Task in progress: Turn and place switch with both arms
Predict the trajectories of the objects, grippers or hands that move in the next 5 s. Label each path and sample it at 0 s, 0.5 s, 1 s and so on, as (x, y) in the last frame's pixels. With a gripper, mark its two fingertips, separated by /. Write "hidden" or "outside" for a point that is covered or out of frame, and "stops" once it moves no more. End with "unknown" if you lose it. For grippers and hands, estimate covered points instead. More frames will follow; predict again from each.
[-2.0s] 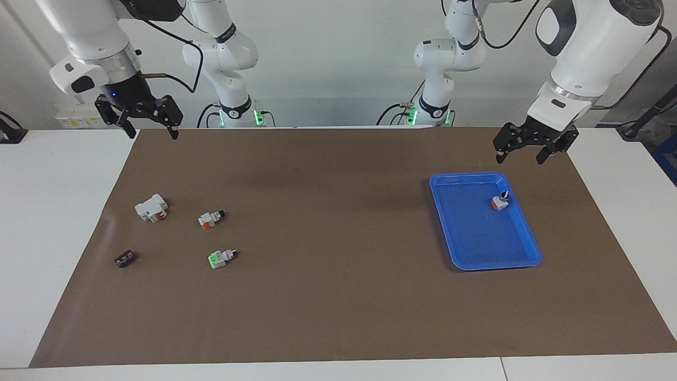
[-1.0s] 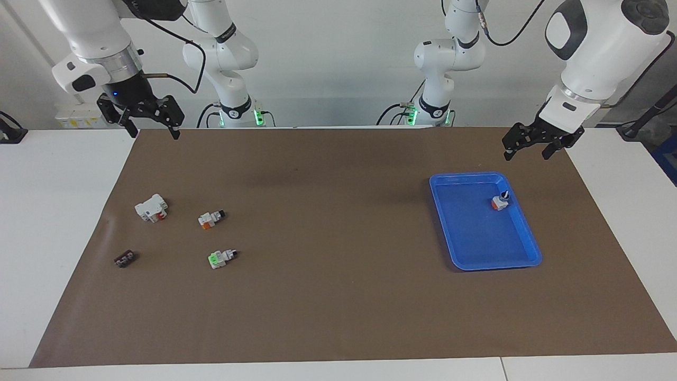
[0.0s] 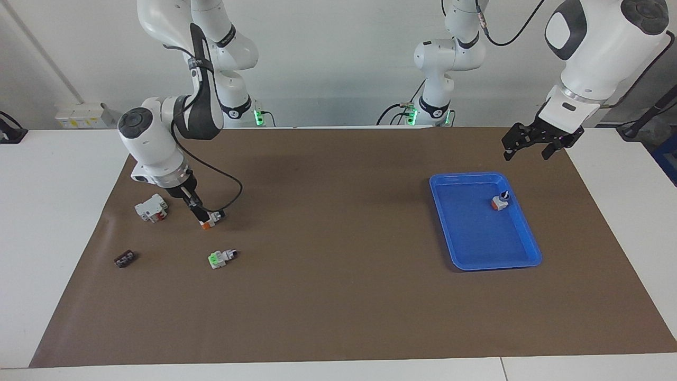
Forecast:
white switch with orange base: (212, 219) (212, 219) (213, 217) (237, 210) (280, 197) (341, 175) (381, 162) (389, 160) stops
robot's left gripper: (509, 157)/(544, 156) (509, 157)/(544, 156) (509, 157)/(544, 156) (509, 157)/(544, 156) (507, 155)/(543, 154) (480, 154)/(511, 155) (426, 149)/(445, 148) (410, 151)/(418, 151) (397, 157)/(403, 157) stops
robot's right gripper: (193, 200)/(206, 220) (198, 209)/(207, 229) (206, 213)/(211, 228) (221, 213)/(223, 221) (275, 200)/(275, 210) (340, 176)/(341, 185) (383, 161)/(384, 170) stops

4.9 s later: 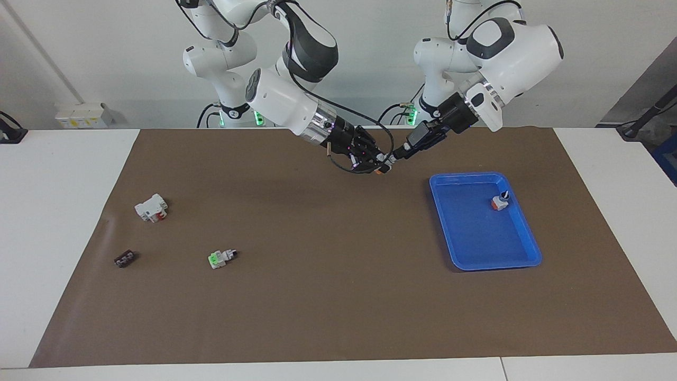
white switch with orange base: (387, 162) (388, 161) (388, 161) (388, 161) (388, 161) (388, 161) (388, 161) (390, 162) (391, 162) (393, 163) (401, 171)
robot's left gripper: (399, 156)/(405, 156) (402, 155)/(407, 155) (398, 154)/(403, 154) (397, 154)/(400, 154) (398, 154)/(399, 154) (398, 154)/(399, 154) (399, 155)/(399, 153) (402, 155)/(400, 152) (404, 156)/(401, 153) (405, 157)/(402, 154) (413, 164)/(411, 161)

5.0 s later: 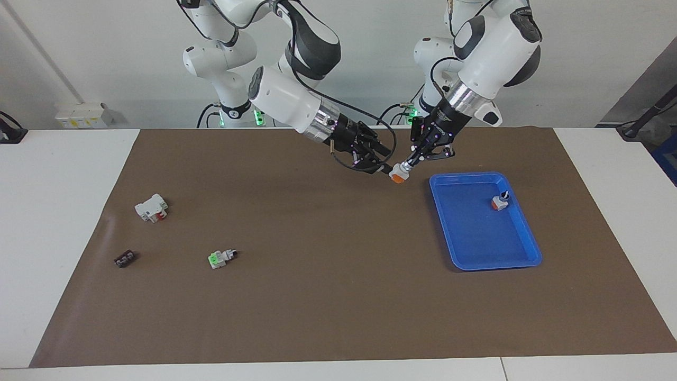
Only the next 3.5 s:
white switch with orange base: (401, 171) (417, 177) (446, 177) (468, 175) (466, 190) (468, 197) stops
robot's left gripper: (413, 163)/(411, 161) (427, 170)/(426, 167) (453, 170)/(454, 168) (474, 168)/(477, 167) (471, 183)/(474, 183) (473, 192)/(476, 192) (473, 186)/(492, 188) (484, 162)/(509, 165)
robot's right gripper: (389, 155)/(391, 170) (337, 166)/(341, 187) (236, 178)/(259, 190) (147, 138)/(181, 145) (140, 134)/(177, 140) (138, 127)/(176, 133) stops

